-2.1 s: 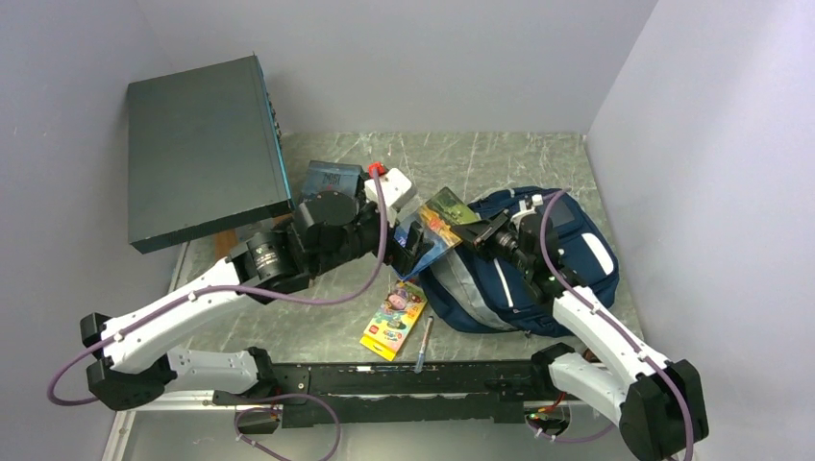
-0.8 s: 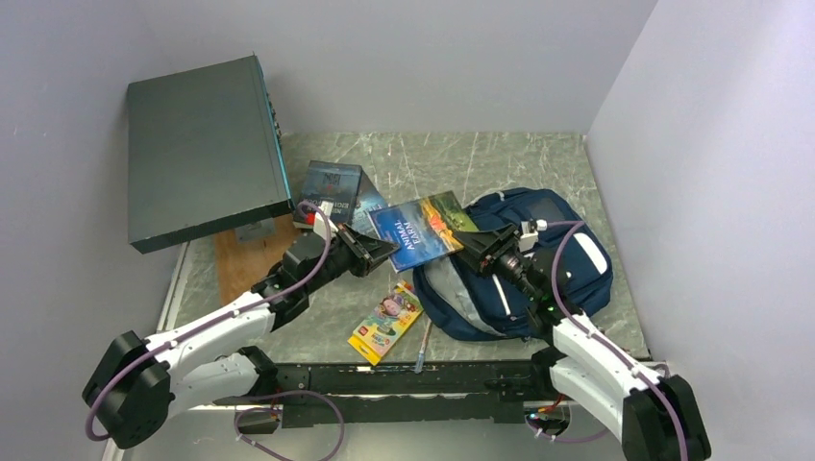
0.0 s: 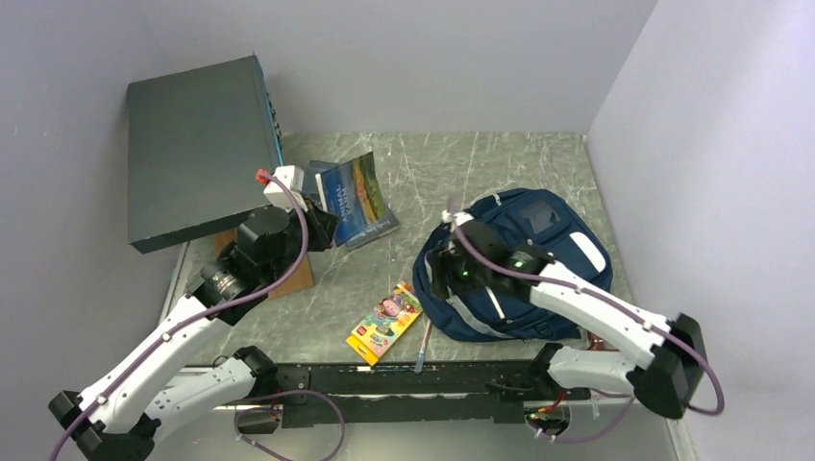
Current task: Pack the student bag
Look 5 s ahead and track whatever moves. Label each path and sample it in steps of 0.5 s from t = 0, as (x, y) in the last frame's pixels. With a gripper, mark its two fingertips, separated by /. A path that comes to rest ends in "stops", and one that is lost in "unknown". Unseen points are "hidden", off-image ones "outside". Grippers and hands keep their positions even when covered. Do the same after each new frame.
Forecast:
blue Animal Farm book: (352, 199) (357, 221) (361, 226) (364, 228) (372, 234) (405, 239) (428, 203) (432, 225) (478, 261) (503, 234) hidden
navy blue backpack: (513, 265) (513, 265) (513, 265) (513, 265) (516, 256) (524, 252) (519, 251) (516, 251) stops
robot's left gripper: (338, 216)/(338, 216) (341, 235)/(341, 235) (345, 238)/(345, 238) (346, 239)/(346, 239) (352, 243)/(352, 244) (387, 247)/(387, 247) (397, 205)/(397, 205) (400, 223)/(400, 223) (455, 259)/(455, 259) (480, 239)/(481, 238) (502, 244)/(502, 244)
robot's right gripper: (434, 289)/(458, 281) (433, 294)/(448, 286) (440, 288)/(458, 279) (447, 294)/(455, 290) (472, 247)/(472, 247) (505, 224)/(505, 224) (503, 220)/(503, 220) (495, 218)/(495, 218) (488, 218)/(488, 218) (488, 218)/(488, 218) (483, 213)/(483, 213)

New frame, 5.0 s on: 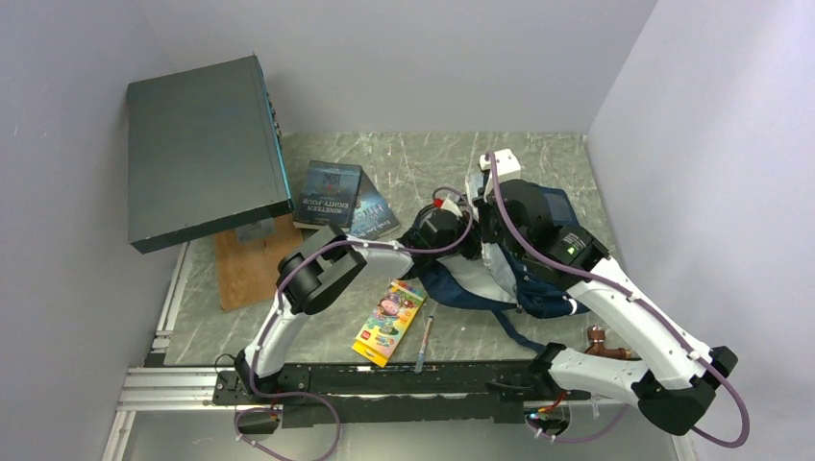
robot's left gripper: (506, 243)/(506, 243) (507, 252)/(508, 251) (515, 258)/(515, 258) (505, 272)/(519, 259) (473, 270)/(490, 254) (415, 245)/(433, 246) (339, 199)/(366, 217) (274, 199)/(307, 215) (244, 199)/(280, 211) (234, 201)/(272, 211) (234, 202)/(272, 212)
robot's right gripper: (483, 213)/(483, 213) (494, 211)/(494, 211) (497, 209)/(497, 209) (497, 211)/(497, 211) (500, 212)/(500, 212) (484, 244)/(489, 244) (439, 260)/(464, 259) (361, 259)/(386, 232) (327, 251)/(330, 220) (316, 242)/(316, 213) (323, 225)/(322, 204)

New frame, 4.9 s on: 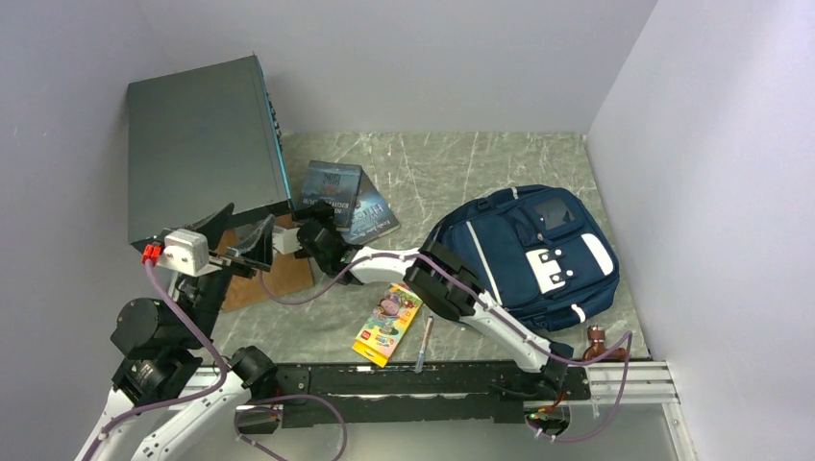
Nineteen Eighty-Four book: (329, 195) (330, 196) (354, 211) (429, 213) (461, 217) (445, 218) (435, 222) (422, 240) (415, 273) (412, 300) (416, 310)
robot's left gripper: (234, 202)/(273, 213) (236, 202)/(274, 213) (241, 201)/(279, 212) (264, 197)/(300, 209) (363, 212)/(382, 229) (429, 233)/(446, 274) (427, 217)/(438, 244) (420, 233)/(422, 239) (402, 278)/(403, 283) (409, 302)/(409, 306) (405, 309)/(404, 314)
robot's right gripper: (322, 227)/(321, 203) (322, 217)/(323, 213) (345, 227)/(347, 222) (430, 218)/(436, 216) (475, 222)/(479, 224) (468, 212)/(469, 215) (470, 211)/(470, 215) (481, 207)/(501, 218) (468, 260)/(489, 236) (438, 298)/(436, 270) (429, 301)/(427, 289)

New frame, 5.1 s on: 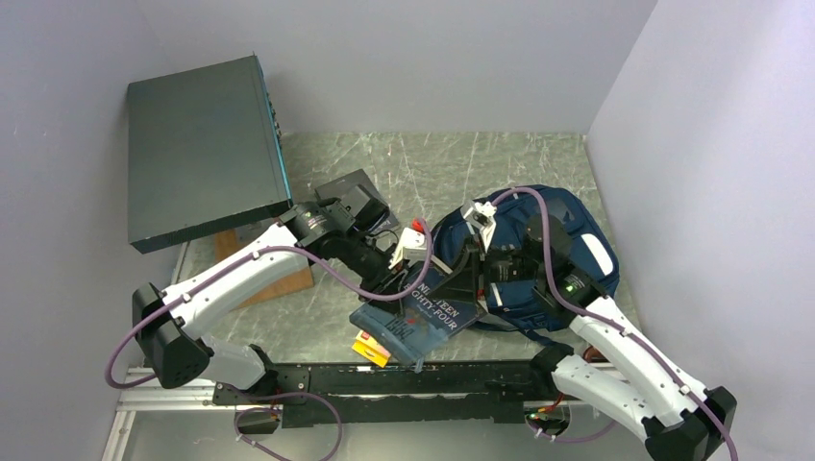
Nineteen Eighty-Four book: (418, 312) (423, 303) (426, 258) (420, 236) (422, 240) (412, 234) (358, 212) (353, 215) (348, 221) (348, 223) (361, 233)
robot's left gripper: (404, 311)/(404, 315) (380, 229)/(393, 266) (356, 212)/(382, 234) (379, 232)/(392, 248) (390, 235)/(389, 240) (400, 239)/(400, 241) (340, 218)/(345, 221) (338, 225)/(343, 228) (332, 227)/(337, 230) (332, 228)/(337, 231) (343, 235)/(347, 238)
robot's right gripper: (428, 295)/(427, 290) (436, 284)/(436, 281) (448, 237)/(447, 236) (452, 217)/(450, 216) (451, 223)/(450, 222) (451, 220)/(450, 219) (484, 236)/(514, 245) (441, 284)/(459, 279) (446, 288)/(458, 281) (457, 284)/(458, 283) (462, 273)/(463, 273)

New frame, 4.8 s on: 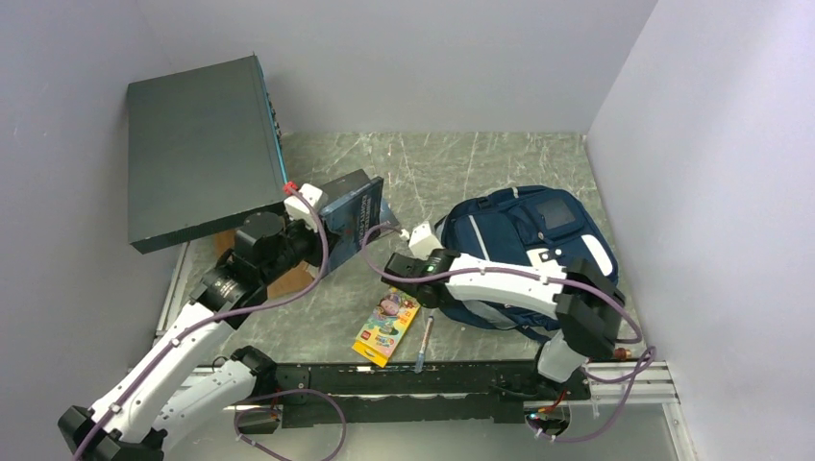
Nineteen Eighty-Four book: (349, 225) (388, 250) (427, 268) (461, 259) hidden hidden hidden (497, 262) hidden hidden hidden
navy blue backpack: (522, 257) (517, 255) (512, 254) (506, 254) (503, 255) (503, 255) (503, 255) (503, 256) (505, 256) (510, 257) (524, 260)
robot's left gripper: (336, 231)/(341, 234) (372, 246)/(376, 247) (407, 266)/(409, 264) (448, 256)/(450, 253) (495, 262)/(497, 259) (509, 265)/(513, 260) (495, 272)/(514, 255) (469, 275)/(492, 261) (478, 276)/(503, 266) (447, 264)/(473, 260) (400, 210)/(426, 224)
robot's right gripper: (458, 276)/(459, 276) (478, 259)/(478, 259) (474, 240)/(474, 240) (474, 239)/(475, 239) (478, 239)/(478, 239) (485, 239)/(485, 239) (489, 240)/(489, 240) (489, 241)/(489, 241) (486, 238)/(486, 238) (497, 240)/(497, 240) (524, 248)/(527, 249)

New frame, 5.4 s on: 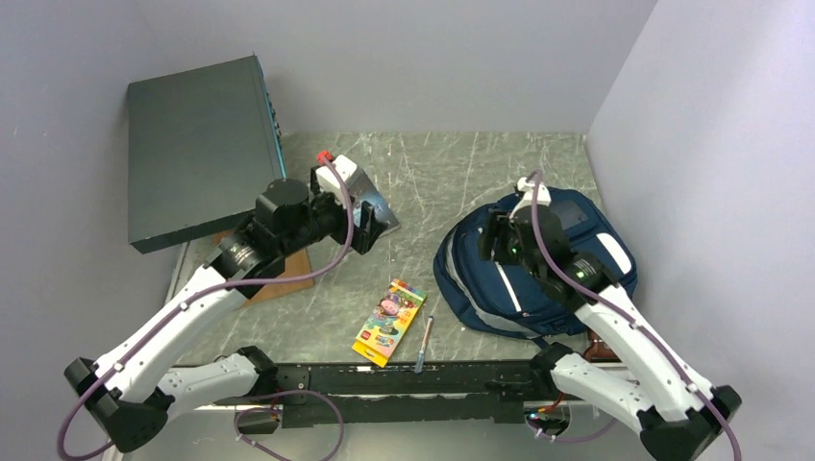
dark grey-blue book: (358, 209) (358, 209) (358, 209) (351, 239) (344, 273) (346, 280) (346, 280) (346, 280) (346, 280) (354, 278) (365, 274)
yellow colored pencil box: (388, 323) (388, 323) (388, 323) (390, 324) (391, 325) (395, 330) (395, 330) (395, 330) (395, 330) (398, 331) (404, 332)
robot's left gripper: (355, 199)/(387, 223) (344, 196)/(377, 222) (338, 192)/(372, 219) (342, 194)/(375, 222) (349, 196)/(381, 224) (358, 206)/(389, 229) (322, 280)/(352, 284) (313, 312)/(347, 304) (313, 307)/(345, 298) (322, 307)/(353, 302) (338, 300)/(368, 296)
robot's right gripper: (478, 240)/(504, 241) (393, 210)/(418, 213) (366, 171)/(386, 176) (356, 191)/(365, 192) (359, 244)/(364, 244) (363, 255)/(375, 253) (370, 269)/(385, 267) (370, 273)/(385, 273) (371, 279)/(380, 278) (371, 280)/(377, 280) (376, 276)/(388, 276)

